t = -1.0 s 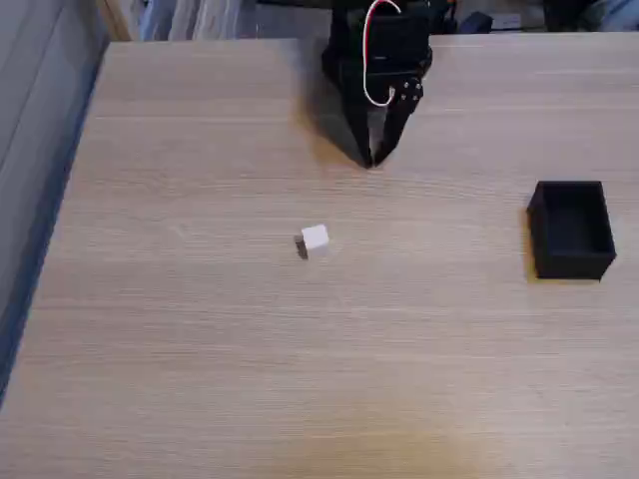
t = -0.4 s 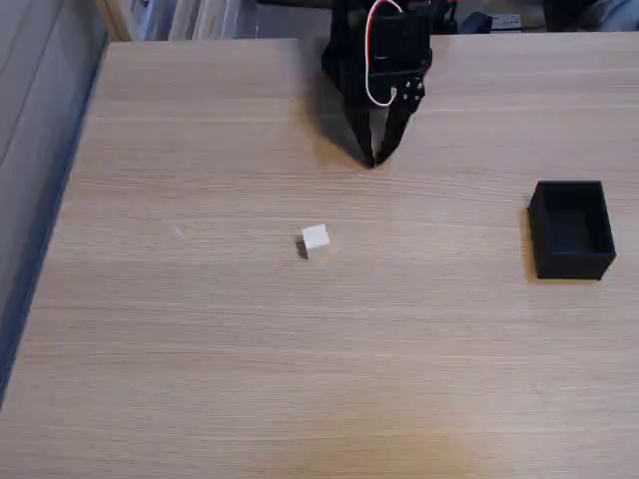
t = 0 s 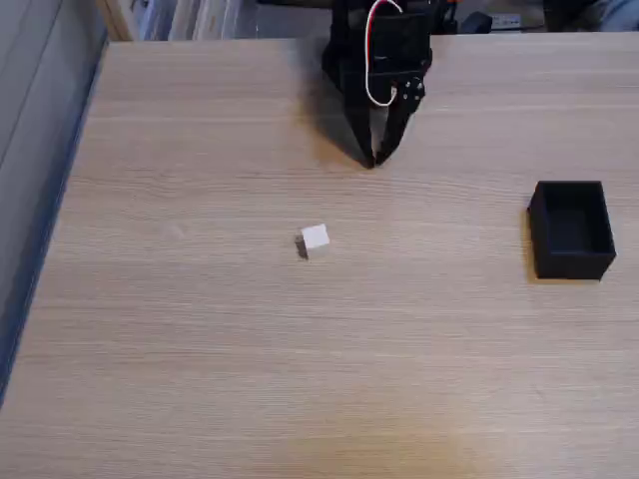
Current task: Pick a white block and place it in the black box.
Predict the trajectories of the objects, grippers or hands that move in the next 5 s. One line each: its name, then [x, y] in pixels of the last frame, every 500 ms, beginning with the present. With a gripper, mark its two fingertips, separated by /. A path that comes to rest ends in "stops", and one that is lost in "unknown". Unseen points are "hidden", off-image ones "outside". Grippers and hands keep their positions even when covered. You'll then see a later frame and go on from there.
white block: [316, 242] [316, 242] [316, 242] [316, 242] [316, 242] [316, 242] [316, 242] [316, 242] [313, 241] [394, 182] [515, 144]
gripper: [377, 164]/[377, 164] [375, 164]/[375, 164] [368, 150]/[368, 150] [348, 147]/[375, 147] [316, 178]/[353, 180] [302, 217]/[341, 219] [299, 241]/[339, 243] [298, 253]/[337, 254] [305, 249]/[321, 250] [383, 192]/[401, 189] [506, 158]/[521, 150]

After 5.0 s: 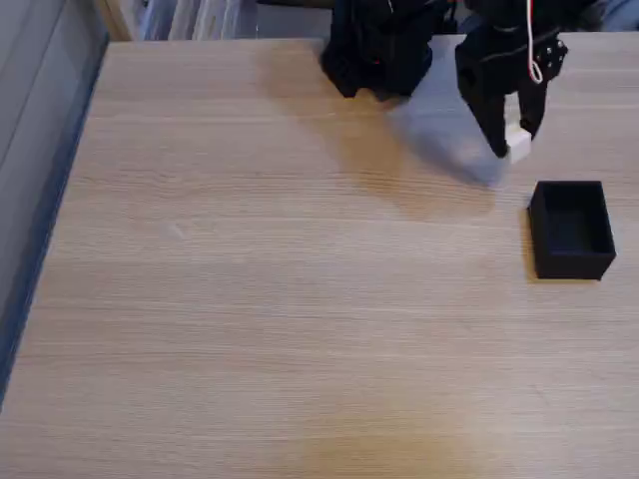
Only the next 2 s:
white block: [515, 144] [560, 175] [561, 222] [565, 241] [566, 243]
gripper: [506, 158]/[521, 150] [566, 182]/[582, 174] [574, 215]/[598, 204] [525, 196]/[527, 195] [399, 175]/[399, 175]

